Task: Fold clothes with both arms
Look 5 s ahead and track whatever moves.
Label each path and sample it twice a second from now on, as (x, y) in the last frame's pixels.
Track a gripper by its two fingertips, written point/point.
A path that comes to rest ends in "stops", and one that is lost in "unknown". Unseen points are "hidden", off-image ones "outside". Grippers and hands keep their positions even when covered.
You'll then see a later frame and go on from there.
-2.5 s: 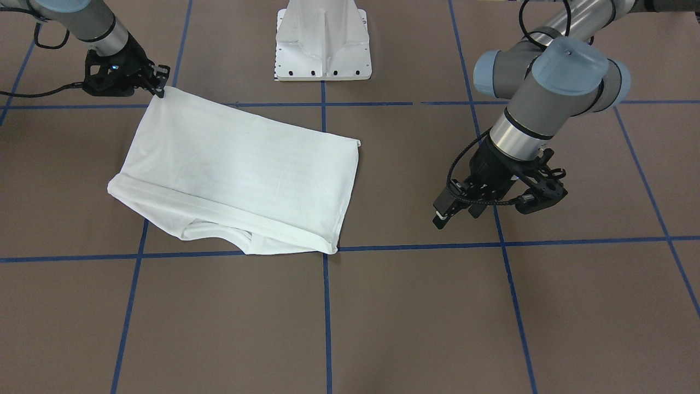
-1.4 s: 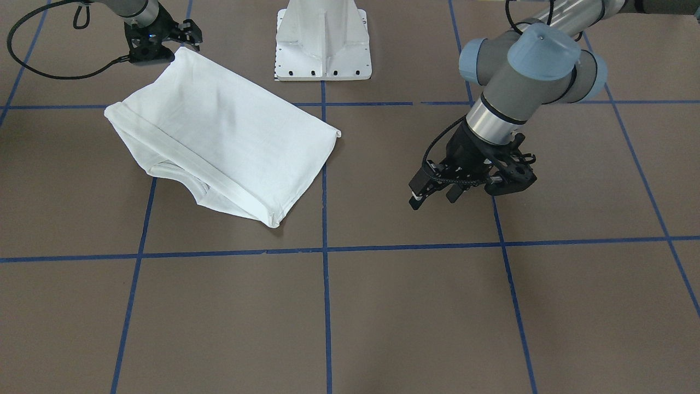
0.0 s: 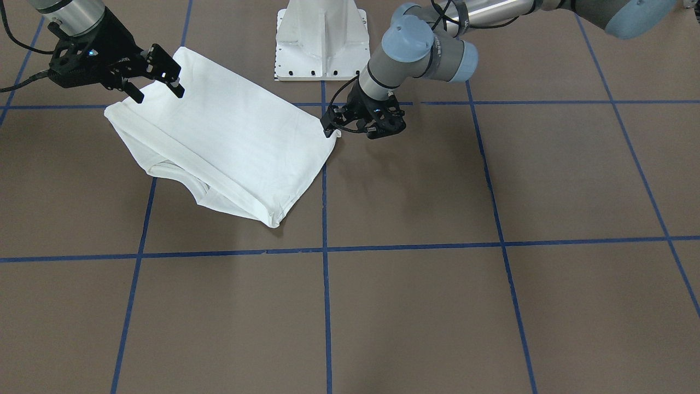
white T-shirt: (224, 138) (224, 138) (224, 138) (232, 144) (261, 166) (289, 189) (305, 206) (310, 218) (315, 229) (317, 235) (317, 235)
robot's left gripper: (357, 129)/(327, 135) (344, 123)/(318, 129) (338, 130)/(320, 134) (328, 130)/(327, 130) (349, 156)/(348, 156) (390, 211)/(389, 211) (395, 271)/(394, 272) (386, 302)/(386, 302) (398, 314)/(390, 316) (434, 310)/(396, 318) (461, 255)/(421, 259)
robot's right gripper: (182, 96)/(144, 101) (181, 97)/(144, 102) (180, 98)/(143, 102) (180, 98)/(143, 103) (183, 105)/(146, 109) (189, 110)/(151, 115) (189, 112)/(152, 116) (189, 114)/(151, 118) (196, 119)/(158, 123) (212, 127)/(173, 130) (263, 136)/(222, 135)

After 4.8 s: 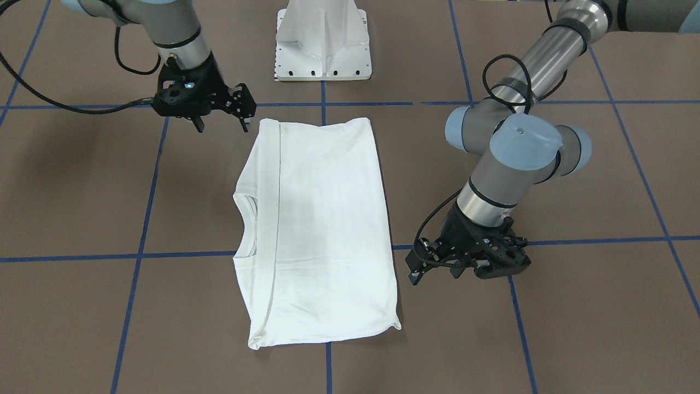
robot's left gripper: (450, 279)/(411, 285) (467, 229)/(427, 231) (464, 213)/(424, 213) (462, 211)/(422, 211) (460, 210)/(420, 210) (457, 209)/(418, 208) (450, 206)/(411, 205) (443, 203)/(404, 203) (434, 195)/(397, 196) (406, 155)/(374, 161) (382, 127)/(354, 136)
robot's right gripper: (244, 130)/(202, 131) (282, 144)/(243, 144) (291, 143)/(255, 147) (286, 139)/(251, 142) (279, 138)/(245, 141) (273, 138)/(238, 142) (255, 140)/(220, 144) (231, 137)/(194, 141) (251, 136)/(212, 143) (259, 127)/(218, 134) (261, 127)/(220, 134)

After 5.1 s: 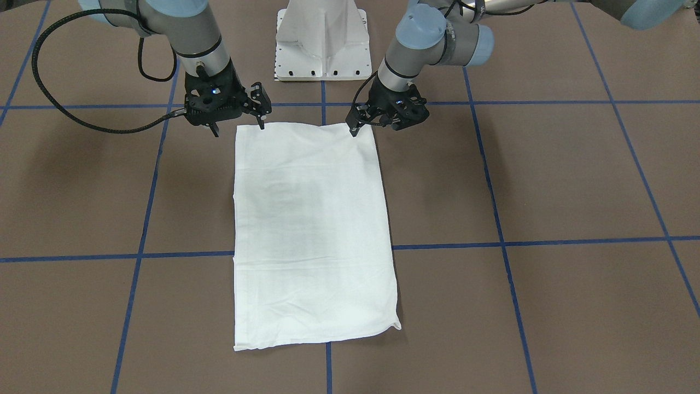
robot's left gripper: (380, 125)/(353, 134) (372, 117)/(349, 125) (371, 122)/(352, 129) (373, 125)/(353, 132) (369, 126)/(353, 131) (361, 130)/(360, 131) stops
robot's right gripper: (261, 127)/(220, 135) (261, 128)/(219, 135) (260, 129)/(219, 136) (260, 130)/(219, 137) (259, 130)/(218, 137) (259, 130)/(218, 136) (270, 124)/(231, 125) (282, 117)/(246, 110) (282, 120)/(250, 108) (279, 128)/(249, 115) (279, 131)/(249, 117)

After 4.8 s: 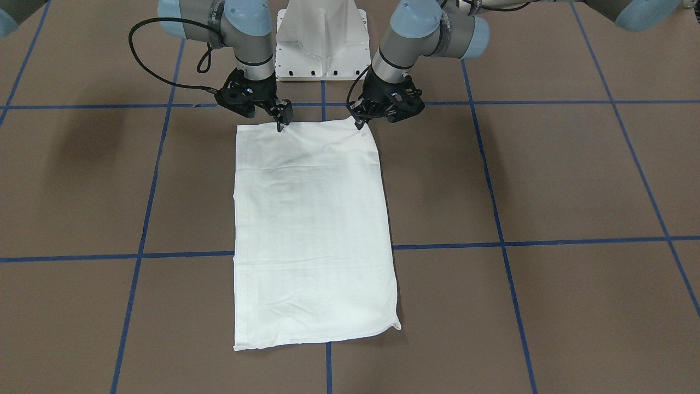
white T-shirt: (312, 235) (312, 235) (312, 235) (312, 235) (311, 235) (311, 234) (312, 233) (324, 192) (329, 185) (333, 182) (335, 183)
robot's left gripper: (360, 127)/(358, 128) (360, 127)/(358, 127) (360, 127)/(358, 127) (360, 127)/(358, 128) (360, 127)/(359, 128) (360, 127)/(358, 128) (361, 126)/(359, 126) (364, 84)/(363, 85) (362, 45)/(360, 45) (382, 73)/(380, 73) (397, 128)/(395, 128)
robot's right gripper: (279, 130)/(249, 116) (278, 133)/(248, 119) (276, 135)/(247, 121) (276, 135)/(248, 121) (272, 134)/(256, 126) (269, 130)/(267, 129) (278, 124)/(276, 123) (276, 97)/(274, 96) (279, 59)/(277, 58) (279, 96)/(277, 95) (287, 153)/(285, 152)

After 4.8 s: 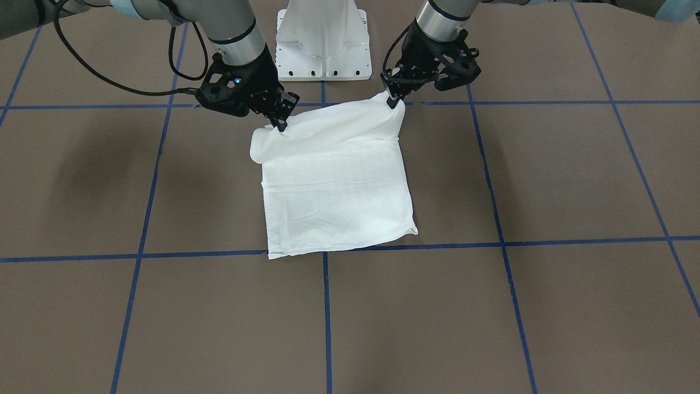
white T-shirt: (335, 181) (336, 186) (338, 192) (339, 198) stops
robot's left gripper: (393, 106)/(391, 107) (401, 158)/(399, 158) (406, 187)/(404, 188) (420, 188)/(400, 197) (449, 191)/(417, 205) (504, 187)/(467, 196) (523, 184)/(485, 191) (524, 179)/(486, 187) (525, 174)/(487, 182) (540, 177)/(500, 183) (641, 192)/(589, 191)
robot's right gripper: (283, 129)/(280, 129) (294, 181)/(291, 181) (291, 198)/(289, 197) (299, 207)/(276, 197) (312, 201)/(275, 187) (342, 194)/(304, 187) (355, 203)/(317, 203) (352, 225)/(313, 228) (353, 251)/(313, 255) (323, 267)/(278, 273) (168, 276)/(111, 290)

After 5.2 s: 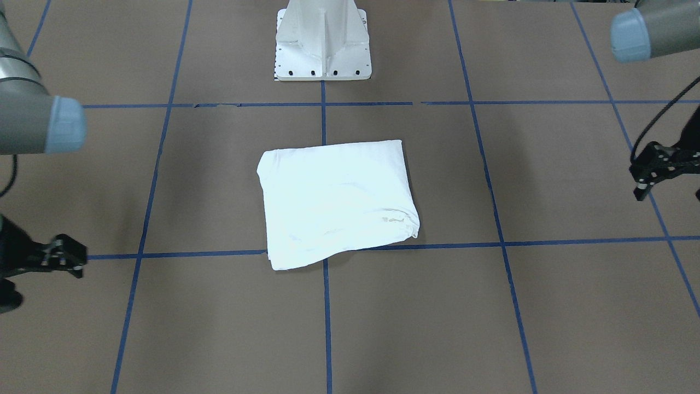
robot's left gripper: outside/(642, 198) outside outside outside outside outside stops
robot's right gripper: (77, 272)/(15, 290) outside outside outside outside outside outside outside outside stops

